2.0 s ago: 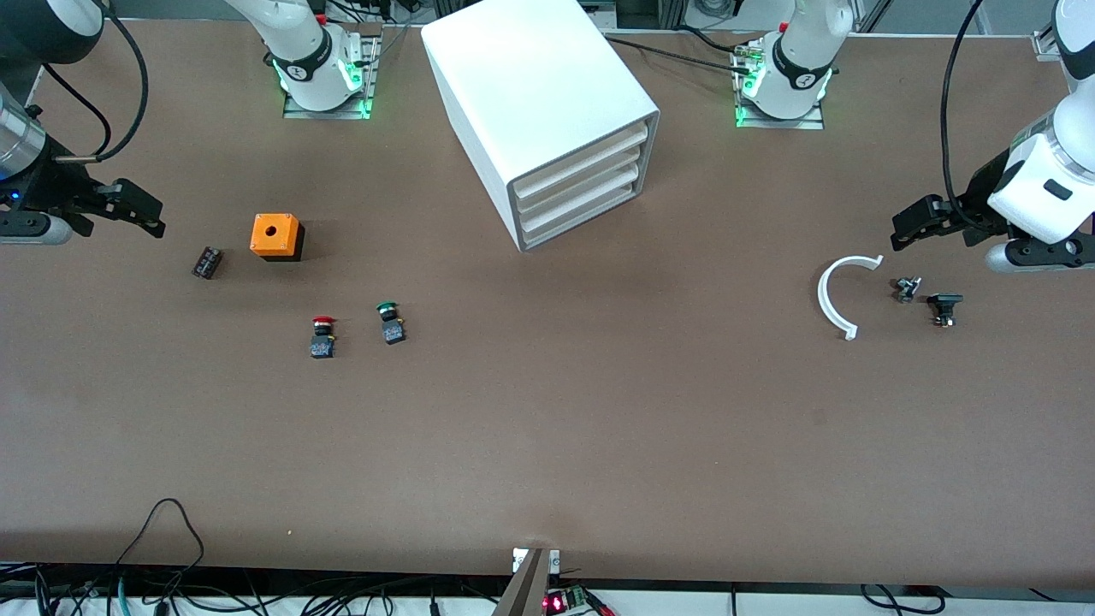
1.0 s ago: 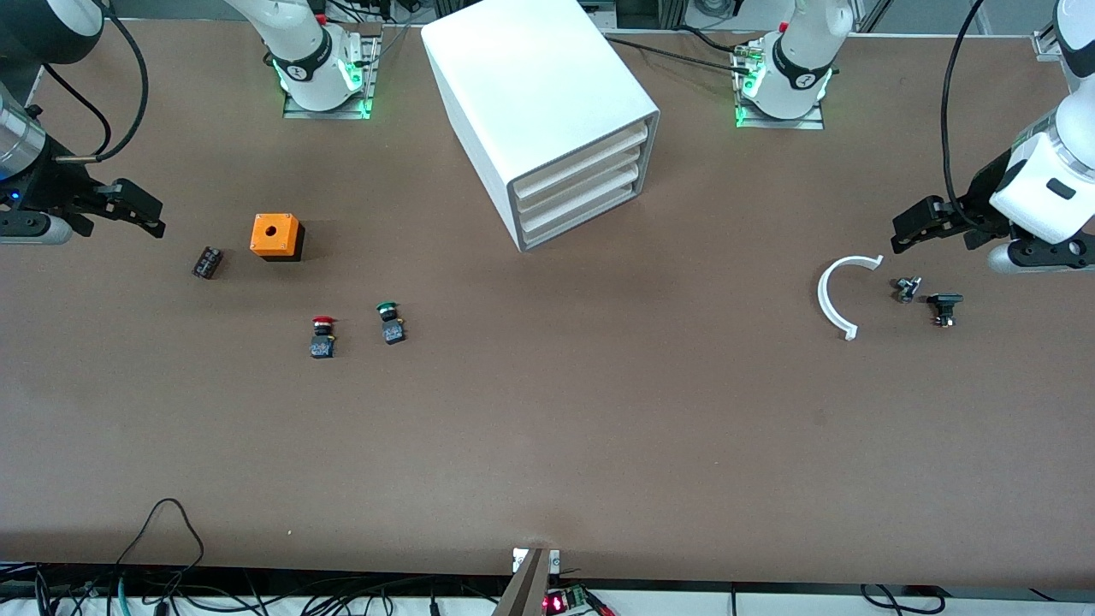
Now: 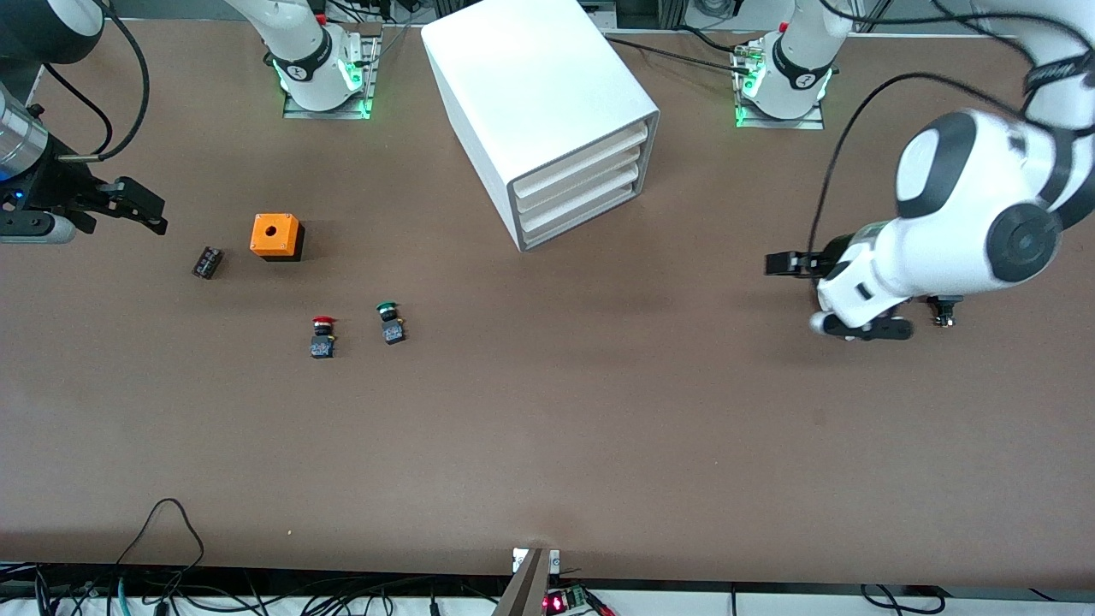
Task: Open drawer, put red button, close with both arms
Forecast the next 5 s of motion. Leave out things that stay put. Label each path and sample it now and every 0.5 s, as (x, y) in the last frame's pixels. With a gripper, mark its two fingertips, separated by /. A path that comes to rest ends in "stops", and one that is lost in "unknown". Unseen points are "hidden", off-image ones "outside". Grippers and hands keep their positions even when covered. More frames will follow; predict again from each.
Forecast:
white drawer: (558, 135) (558, 135) (558, 135) (558, 136) (569, 153) (606, 217) stops
robot's left gripper: (764, 268)/(816, 272) (637, 223)/(671, 227) (592, 174)/(619, 185) (587, 164)/(609, 172) (604, 196)/(612, 199) (642, 253)/(655, 256) (703, 299)/(724, 302) (801, 316)/(834, 324) (931, 265)/(993, 276) (970, 243)/(1041, 241) (971, 243)/(1042, 240)
robot's right gripper: (95, 228)/(160, 229) (99, 226)/(164, 227) (157, 268)/(216, 266) (221, 311)/(276, 305) (260, 319)/(312, 314) (269, 328)/(319, 324) (278, 332)/(325, 329) (288, 337)/(333, 335) (302, 342)/(329, 340) (309, 349)/(329, 347) (305, 358)/(328, 355)

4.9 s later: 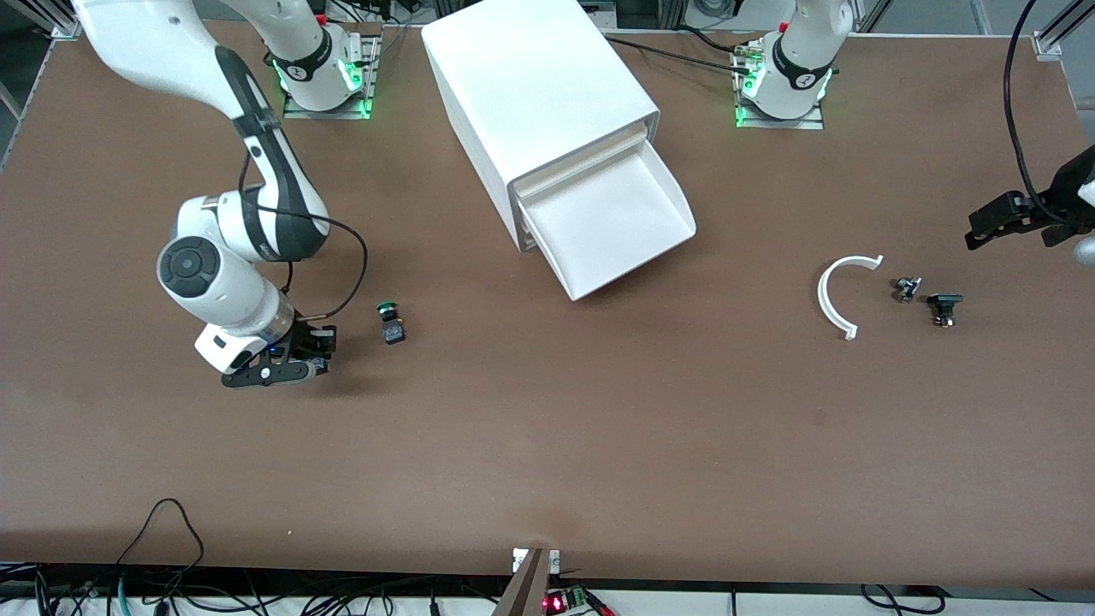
white drawer: (606, 217) (606, 217) (606, 217) (606, 217) (606, 217) (606, 217) (606, 217) (606, 217) (606, 217) (606, 217) (589, 192)
red push button: (318, 351) (369, 349) (500, 299) (540, 251) (572, 232) (589, 222) (597, 217) (597, 216) (597, 214) (597, 214) (581, 192)
robot's left gripper: (971, 243)/(1042, 240) (971, 243)/(1042, 240) (973, 244)/(1044, 241) (971, 245)/(1042, 242) (957, 247)/(1028, 246) (947, 250)/(1018, 250) (929, 264)/(998, 266) (837, 317)/(895, 312) (717, 313)/(763, 301) (660, 279)/(705, 271) (619, 254)/(663, 245)
robot's right gripper: (303, 357)/(325, 355) (360, 353)/(385, 344) (484, 313)/(504, 293) (562, 259)/(569, 235) (581, 238)/(579, 215) (599, 227)/(594, 207) (600, 227)/(595, 207) (609, 235)/(604, 195) (537, 268)/(552, 217) (372, 334)/(433, 309) (202, 325)/(268, 329)

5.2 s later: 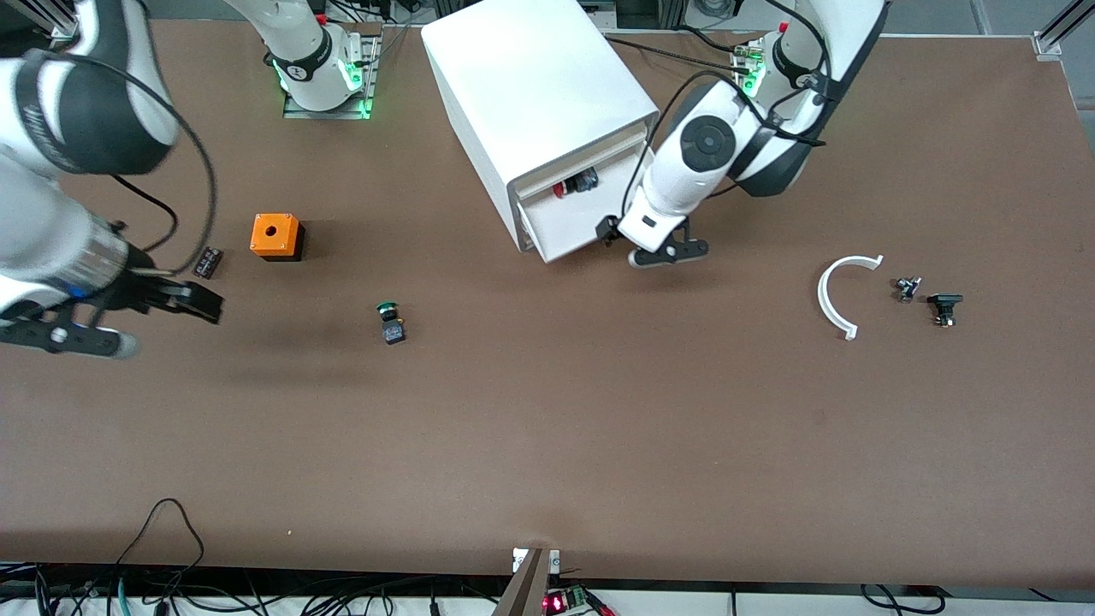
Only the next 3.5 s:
white drawer: (582, 181) (558, 135) stops
robot's left gripper: (607, 241)/(652, 234) (581, 198)/(625, 197) (592, 210)/(637, 207) (699, 304)/(742, 288) (848, 255)/(909, 246) (908, 238)/(980, 229) stops
robot's right gripper: (151, 307)/(215, 317) (85, 258)/(152, 266) (74, 234)/(142, 236) (92, 230)/(158, 230) stops

